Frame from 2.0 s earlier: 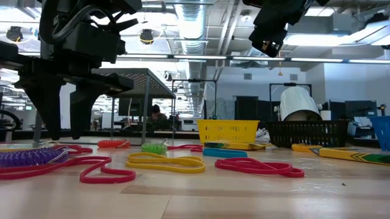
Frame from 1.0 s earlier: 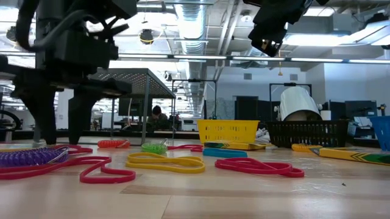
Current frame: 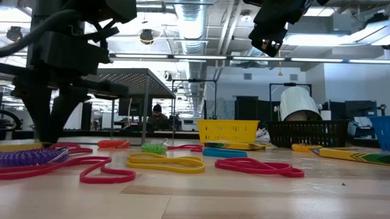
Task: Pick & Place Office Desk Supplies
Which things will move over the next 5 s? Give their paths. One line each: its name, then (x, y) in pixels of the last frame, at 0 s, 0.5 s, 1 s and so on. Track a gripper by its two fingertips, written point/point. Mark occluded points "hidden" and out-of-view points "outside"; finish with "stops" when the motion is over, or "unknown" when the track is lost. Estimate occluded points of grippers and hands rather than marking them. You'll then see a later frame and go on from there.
yellow crayon box: (18, 148) (62, 113) (107, 79) (160, 43) (186, 35) (190, 40) (177, 50) (190, 46) (193, 45) (196, 44) (200, 46)
robot's left gripper: (48, 147)/(48, 147) (71, 101)/(71, 101) (98, 56)/(98, 56) (164, 24)/(164, 24) (177, 26)/(177, 26) (181, 30)/(181, 30) (181, 32)/(181, 32) (182, 31)/(182, 31) (184, 28)/(184, 28) stops
robot's right gripper: (256, 24)/(251, 38) (254, 26)/(250, 39) outside/(254, 7) outside/(263, 5) (228, 16)/(228, 30) (200, 12)/(203, 27) (189, 29)/(193, 40) (193, 28)/(198, 38) (191, 35)/(196, 44) (190, 42)/(191, 43) (193, 43)/(194, 45)

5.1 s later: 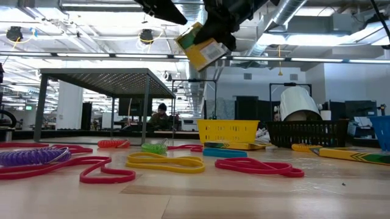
yellow crayon box: (200, 47) (219, 59) (229, 80) (232, 102) (233, 115) (232, 116) (229, 126) (229, 128) (229, 130) stops
robot's left gripper: (185, 23)/(185, 22) outside outside (165, 2)/outside (164, 6)/outside (164, 7)/outside (164, 7)/outside (164, 7)/outside stops
robot's right gripper: (195, 44)/(196, 46) (217, 59)/(217, 60) (230, 79)/(230, 79) (228, 108)/(228, 108) (228, 118)/(228, 117) (225, 118)/(226, 117) (229, 122)/(232, 119) (223, 109)/(225, 108) (235, 102)/(234, 100) (248, 85)/(245, 82) (280, 81)/(275, 77)

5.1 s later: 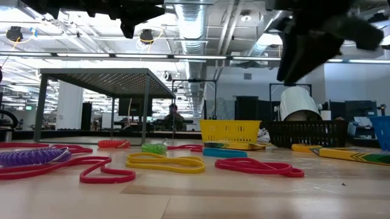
yellow crayon box: (235, 145) (235, 145) (235, 145) (235, 145) (235, 145) (234, 145) (234, 145) (232, 134) (231, 120) (231, 103) (230, 85)
robot's left gripper: (164, 10)/(163, 1) (164, 8)/outside (164, 6)/outside (164, 5)/outside (164, 5)/outside (164, 5)/outside (164, 5)/outside (164, 5)/outside outside outside outside
robot's right gripper: (283, 87)/(278, 83) (282, 128)/(277, 122) (273, 142)/(269, 135) (268, 146)/(265, 139) (267, 148)/(263, 141) (265, 149)/(262, 142) (265, 149)/(265, 149) (264, 143)/(264, 142) (257, 92)/(257, 92) (252, 73)/(252, 73) (247, 67)/(247, 67)

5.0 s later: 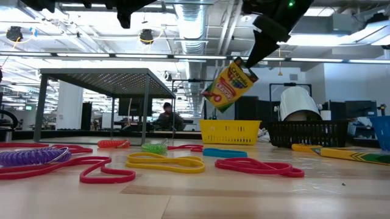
yellow crayon box: (230, 85) (232, 102) (234, 119) (235, 125) stops
robot's left gripper: outside outside outside outside outside outside outside outside outside (159, 2)/outside (159, 3)/outside
robot's right gripper: (247, 67)/(247, 67) (240, 68)/(240, 68) (236, 70)/(236, 70) (235, 71)/(235, 71) (242, 46)/(242, 46) (270, 20)/(270, 21) (273, 28)/(272, 31) (272, 33)/(270, 37) (278, 47)/(276, 51) (285, 86)/(283, 87) (298, 124)/(293, 121)

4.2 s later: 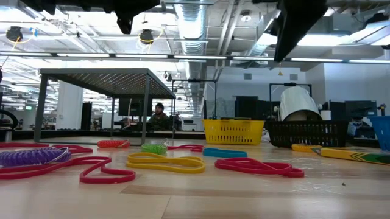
yellow spiral coil keychain: (307, 148) (307, 148) (307, 148) (307, 148) (306, 148) (306, 147) (298, 138) (291, 95) (324, 62) (358, 54) hidden
robot's left gripper: (159, 1)/outside (159, 2)/outside (158, 6)/outside (158, 7)/outside (158, 7)/outside (158, 7)/outside (158, 7)/outside (158, 6)/outside outside outside outside
robot's right gripper: (280, 59)/(277, 62) (291, 105)/(288, 105) (304, 132)/(300, 129) (304, 145)/(302, 142) (303, 153)/(300, 150) (302, 153)/(301, 153) (296, 146)/(296, 146) (283, 96)/(283, 96) (305, 40)/(305, 40) (388, 57)/(388, 57) outside

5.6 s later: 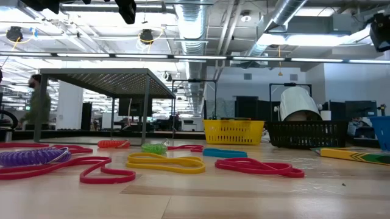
red spiral coil keychain: hidden hidden hidden hidden hidden hidden hidden hidden hidden (340, 73) (346, 53)
robot's left gripper: outside outside outside outside outside outside outside outside outside outside (158, 3)/outside
robot's right gripper: outside outside outside outside outside outside outside outside outside (329, 77)/(329, 77) (379, 60)/(379, 60)

